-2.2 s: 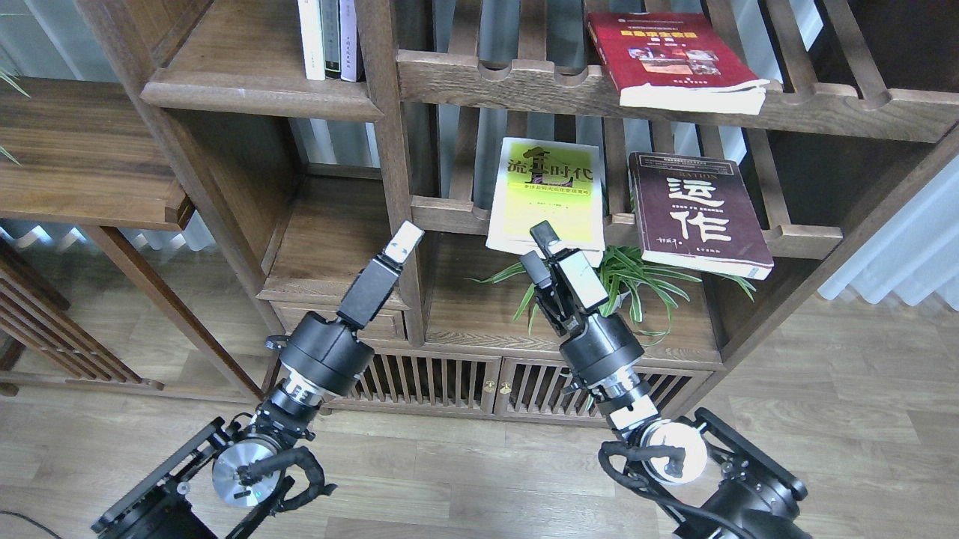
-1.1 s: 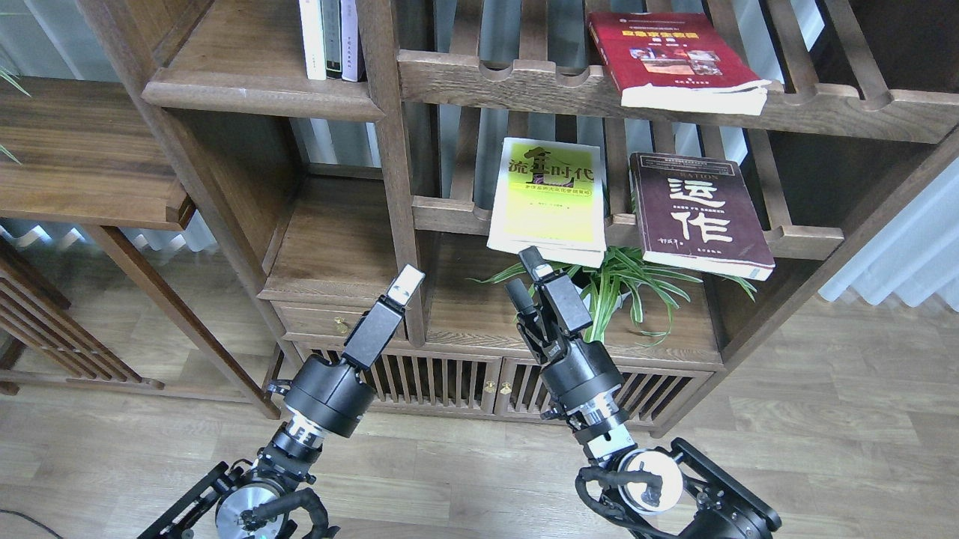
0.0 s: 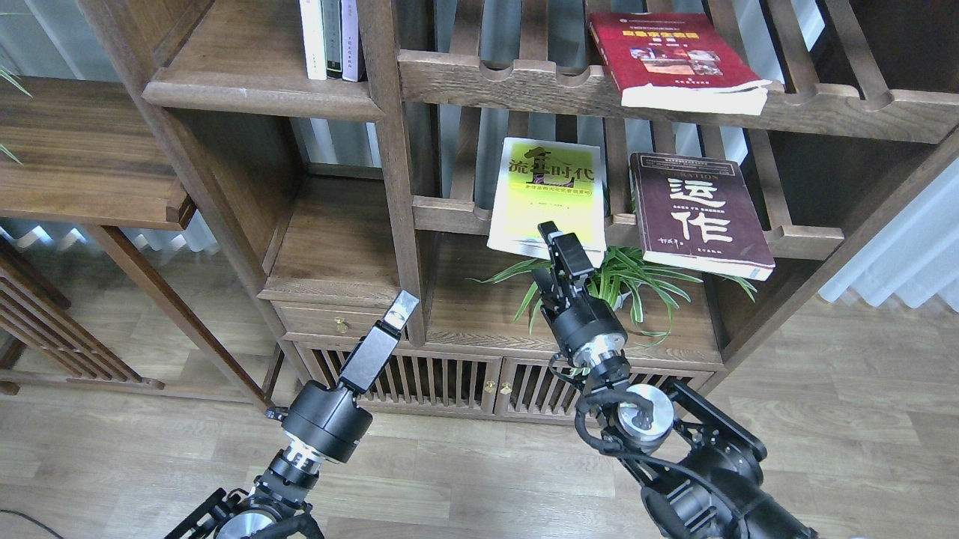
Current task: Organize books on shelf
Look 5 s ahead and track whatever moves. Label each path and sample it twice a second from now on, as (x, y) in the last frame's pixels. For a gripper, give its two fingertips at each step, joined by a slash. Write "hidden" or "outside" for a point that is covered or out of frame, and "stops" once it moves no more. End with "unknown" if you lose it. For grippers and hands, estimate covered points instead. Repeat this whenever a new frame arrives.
yellow-green book: (547, 198) (547, 198) (547, 198) (547, 198) (547, 197) (550, 193) (545, 186) (532, 182) (550, 186) (525, 222) (501, 262)
robot's left gripper: (380, 280)/(445, 325) (382, 286)/(445, 331) (385, 289)/(446, 335) (386, 294)/(447, 339) (386, 297)/(446, 343) (383, 300)/(443, 345) (384, 308)/(443, 353) (388, 304)/(447, 349) (363, 287)/(426, 329) (320, 273)/(387, 308) (316, 282)/(383, 318)
robot's right gripper: (572, 244)/(514, 260) (581, 257)/(526, 271) (583, 243)/(529, 255) (579, 235)/(531, 243) (572, 228)/(541, 231) (561, 228)/(555, 229) (553, 209)/(550, 209) (543, 201)/(540, 201) (555, 222)/(552, 222) (514, 258)/(511, 259) (508, 290)/(506, 292)

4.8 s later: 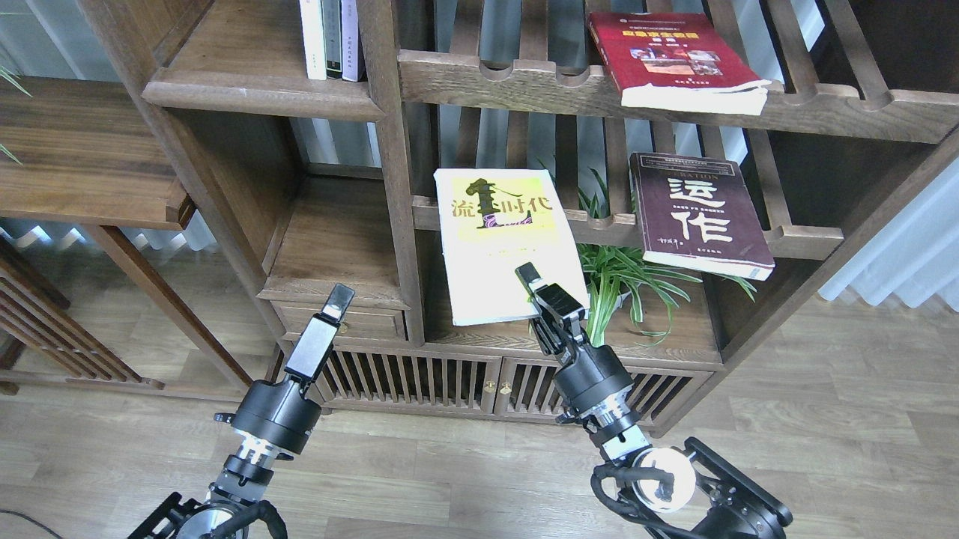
yellow-green book: (508, 246) (488, 292) (471, 313) (427, 351) (390, 378) (360, 404) (358, 409) (370, 404) (367, 404) (362, 404) (345, 388)
robot's left gripper: (317, 282)/(383, 318) (294, 292)/(360, 327) (267, 321)/(326, 359) (266, 343)/(322, 384) (276, 353)/(329, 395) (301, 371)/(351, 416) (330, 386)/(364, 421) (353, 387)/(371, 408) (360, 402)/(364, 406) (359, 401)/(362, 405) (322, 371)/(326, 374)
robot's right gripper: (525, 271)/(522, 273) (510, 320)/(507, 322) (483, 341)/(481, 343) (450, 373)/(448, 375) (405, 399)/(402, 402) (390, 416)/(387, 419) (389, 417)/(387, 421) (390, 417)/(387, 421) (396, 413)/(381, 432) (419, 393)/(381, 440) (470, 372)/(429, 416)

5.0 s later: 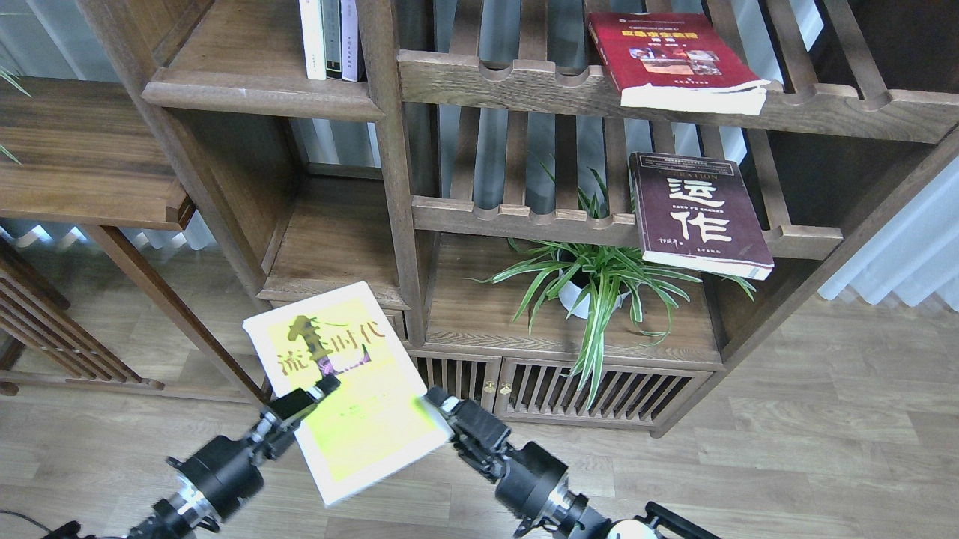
yellow-green book: (346, 389) (262, 330) (182, 250) (127, 167) (130, 85) (128, 36) (109, 10) (143, 0) (170, 0) (185, 0) (178, 0)
robot's left gripper: (323, 371)/(327, 375) (259, 315)/(265, 321) (181, 247)/(188, 253) (120, 153)/(129, 159) (94, 27)/(107, 36) outside outside outside outside outside outside
robot's right gripper: (470, 373)/(428, 416) (487, 365)/(445, 408) (485, 365)/(442, 410) (486, 360)/(443, 404) (489, 355)/(445, 399) (490, 350)/(446, 395) (490, 348)/(446, 393) (487, 339)/(443, 384) stops

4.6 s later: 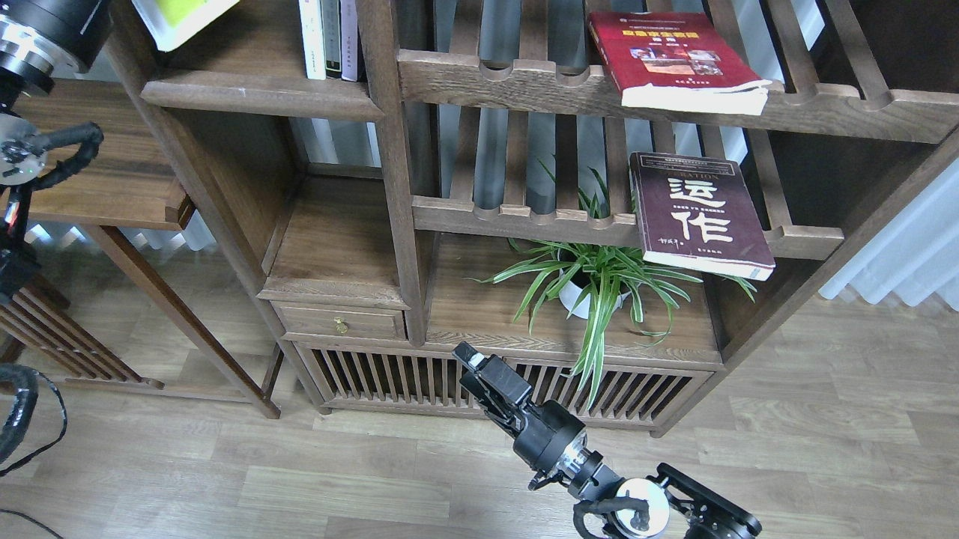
yellow-green book: (178, 0) (178, 0) (177, 0) (198, 0) (219, 0) (236, 0) (242, 6) (248, 15) (260, 16) (267, 19) (255, 22)

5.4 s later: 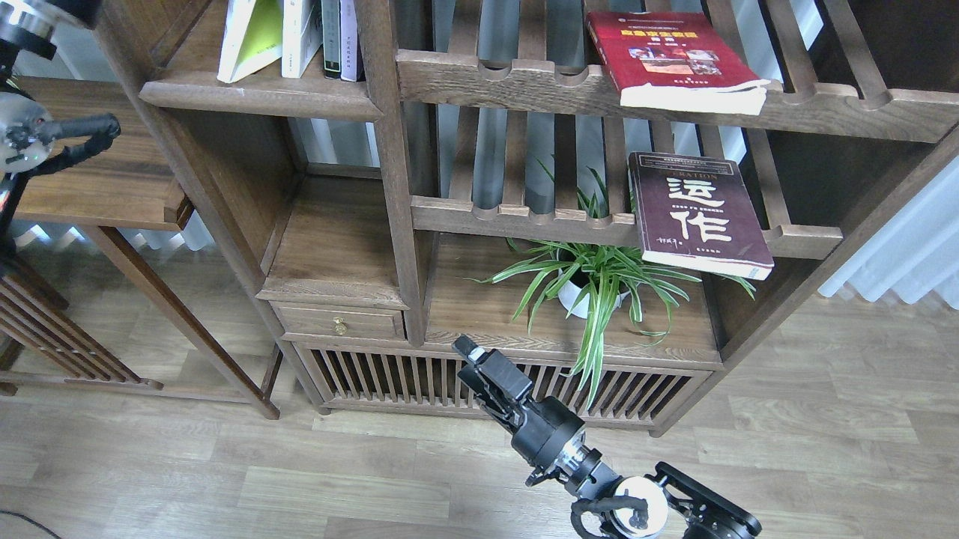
maroon book with white characters: (698, 214) (698, 214) (698, 214) (698, 214) (701, 211) (701, 211) (701, 211) (701, 211) (712, 205) (719, 202) (598, 215)
robot's left gripper: outside outside (163, 69)/(246, 127) (235, 189)/(294, 241) (276, 209)/(334, 257) (370, 228)/(421, 280) (387, 241)/(435, 294) (384, 250)/(432, 302) (385, 252)/(432, 304) (369, 261)/(419, 311) (353, 304)/(410, 347)
robot's right gripper: (485, 333)/(438, 377) (528, 292)/(475, 325) (589, 256)/(531, 278) (662, 235)/(601, 243) (684, 240)/(622, 242) (695, 258)/(635, 257) (719, 257)/(663, 251) (711, 239)/(690, 235) (717, 228)/(714, 228) (684, 248)/(681, 247) (584, 250)/(582, 250)

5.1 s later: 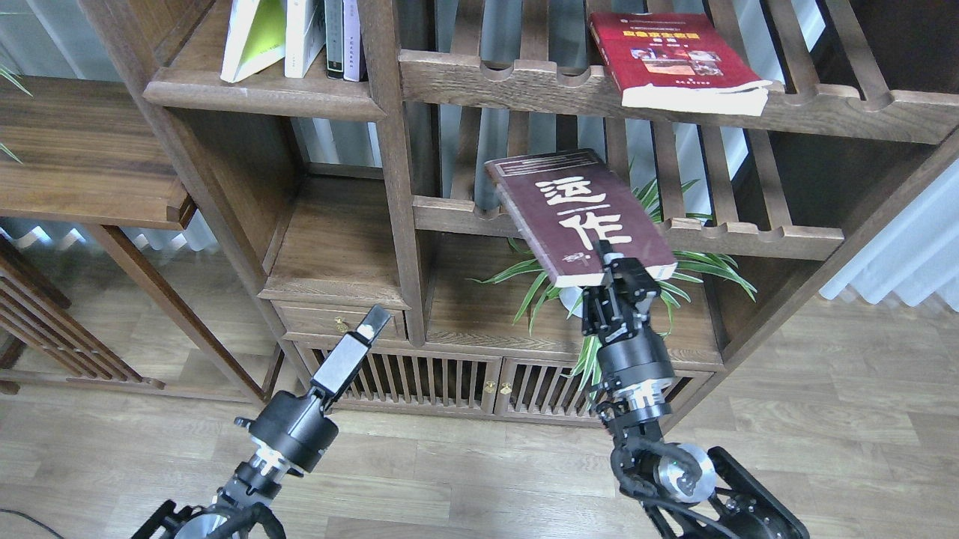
maroon book with white characters: (578, 217) (519, 262) (459, 332) (440, 350) (414, 356) (396, 377) (393, 383) (391, 374) (376, 372) (321, 364) (269, 219)
robot's left gripper: (347, 304)/(404, 345) (337, 316)/(395, 357) (329, 321)/(386, 361) (324, 353)/(379, 394) (321, 359)/(376, 400) (332, 359)/(377, 392) (356, 359)/(360, 362) (354, 359)/(358, 362) (350, 349)/(354, 353) (269, 303)/(273, 306) (240, 205)/(245, 208)
robot's right gripper: (573, 256)/(571, 256) (527, 302)/(524, 302) (481, 363)/(478, 364) (457, 374)/(455, 375) (448, 373)/(445, 374) (428, 407)/(426, 408) (430, 404)/(427, 406) (455, 386)/(425, 406) (483, 369)/(435, 399) (516, 362)/(470, 388) (527, 368)/(483, 394)

